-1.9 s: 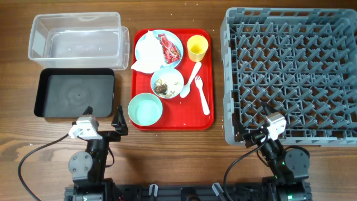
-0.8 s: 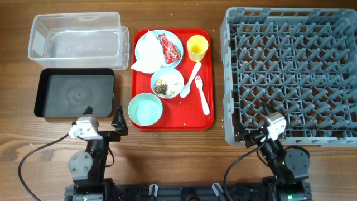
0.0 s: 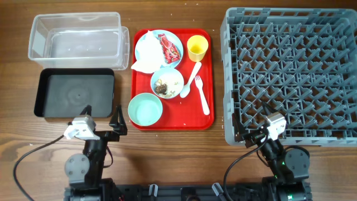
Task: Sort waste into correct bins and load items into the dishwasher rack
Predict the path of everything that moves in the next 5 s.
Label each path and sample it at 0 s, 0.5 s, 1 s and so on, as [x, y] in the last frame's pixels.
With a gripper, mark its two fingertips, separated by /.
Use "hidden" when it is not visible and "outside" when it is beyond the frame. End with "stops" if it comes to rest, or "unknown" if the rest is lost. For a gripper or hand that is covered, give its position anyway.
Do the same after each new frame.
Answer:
crumpled white napkin: [148, 54] [148, 54] [148, 54] [148, 54] [148, 54] [148, 54] [149, 54] [151, 56] [135, 42] [110, 29] [96, 39]
red snack wrapper: [169, 49] [169, 49] [169, 49] [169, 49] [169, 49] [169, 49] [170, 49] [171, 51] [155, 34] [129, 16] [113, 26]
robot's left gripper: [90, 106]/[117, 104] [85, 84]/[114, 79] [116, 46]/[146, 45] [135, 24]/[162, 24] [141, 41]/[165, 42] [142, 41]/[166, 38] [148, 48]/[171, 45] [150, 48]/[170, 46] [157, 43]/[157, 43] [101, 3]/[101, 3] [69, 27]/[85, 14]

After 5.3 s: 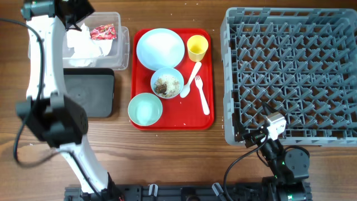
light blue bowl: [167, 83] [167, 83] [167, 83] [167, 83] [169, 82] [133, 79] [96, 78] [78, 79] [82, 76] [86, 73] [147, 74]
rice and food scraps: [167, 86] [167, 86] [167, 86] [167, 86] [169, 85] [132, 81] [95, 88] [76, 104] stops
robot's left gripper: [72, 19]/[91, 6] [166, 60]/[187, 59] [179, 79]/[190, 79] [183, 80]/[187, 80] [185, 80]/[185, 80] [157, 67]/[157, 67] [90, 75]/[90, 75] [71, 73]/[71, 73] [66, 72]/[66, 72] [73, 67]/[73, 67] [167, 69]/[167, 69]

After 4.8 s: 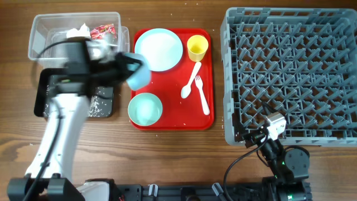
light blue bowl: [137, 71] [161, 78] [170, 82] stops
robot's left gripper: [142, 63]/[142, 63] [175, 81]/[175, 81] [154, 71]/[172, 71] [53, 76]/[79, 59] [66, 79]/[93, 70] stops
robot's right gripper: [234, 114]/[261, 102] [234, 114]/[261, 102] [234, 114]/[261, 102] [234, 114]/[261, 102] [234, 114]/[261, 102] [234, 114]/[261, 102] [235, 113]/[263, 100] [228, 75]/[255, 58] [214, 58]/[232, 57] [190, 70]/[209, 68] [186, 76]/[199, 77]

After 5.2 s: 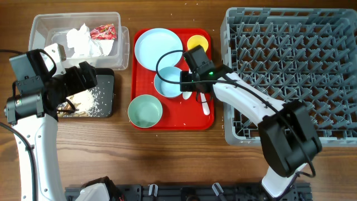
light blue bowl: [170, 82] [171, 85] [266, 1] [275, 18] [264, 33] [258, 23] [256, 18] stops
robot's right gripper: [181, 83]/[192, 83] [186, 85]/[186, 85] outside [284, 10]/[285, 10] [261, 24]/[268, 13] [252, 10]/outside [224, 26]/[251, 11] [209, 42]/[239, 25] [176, 57]/[197, 51] [258, 14]/[274, 22] [267, 27]/[278, 33]

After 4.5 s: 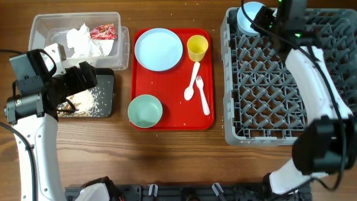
light blue bowl: [253, 18] [253, 18] [264, 13] [290, 1] hidden [273, 14] [275, 14] [260, 20] [248, 26] stops
mint green bowl: [145, 111] [145, 111] [145, 111] [145, 111] [145, 111] [145, 111] [145, 111] [145, 111] [145, 111] [147, 110] [188, 73]
robot's right gripper: [258, 14]/[274, 22] [267, 27]/[278, 33] [268, 25]/[268, 25] outside outside [280, 3]/[280, 3] [285, 2]/[285, 2] [266, 9]/[266, 9] [234, 17]/[256, 1] [155, 93]/[169, 90] [190, 74]/[191, 74]

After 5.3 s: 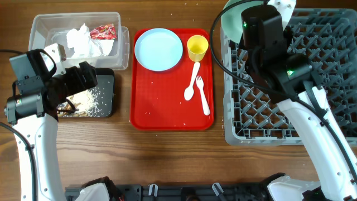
light blue bowl: hidden [248, 26] [244, 28] stops
mint green bowl: [244, 19] [283, 41] [271, 51] [257, 67] [251, 76] stops
light blue plate: [158, 50] [158, 50] [158, 50] [158, 50] [158, 50] [157, 48] [154, 42] stops
yellow cup: [197, 48] [197, 48] [197, 48] [197, 48] hidden [196, 47] [193, 45] hidden [197, 44] [192, 40] [185, 35]
robot's left gripper: [67, 80]/[94, 70] [67, 80]/[94, 70] [67, 80]/[94, 70] [67, 80]/[94, 70] [67, 80]/[94, 70] [66, 80]/[94, 70] [67, 80]/[94, 70] [67, 80]/[94, 70] [66, 80]/[94, 70] [150, 24]/[177, 21] [186, 42]/[198, 42]
robot's right gripper: [269, 22]/[269, 22] [294, 35]/[294, 34] [279, 43]/[280, 43] [233, 58]/[242, 47] [166, 50]/[181, 47] [167, 58]/[175, 60] [165, 65]/[174, 67] [166, 46]/[177, 48] [189, 41]/[207, 41] [265, 22]/[287, 30] [264, 30]/[286, 37]

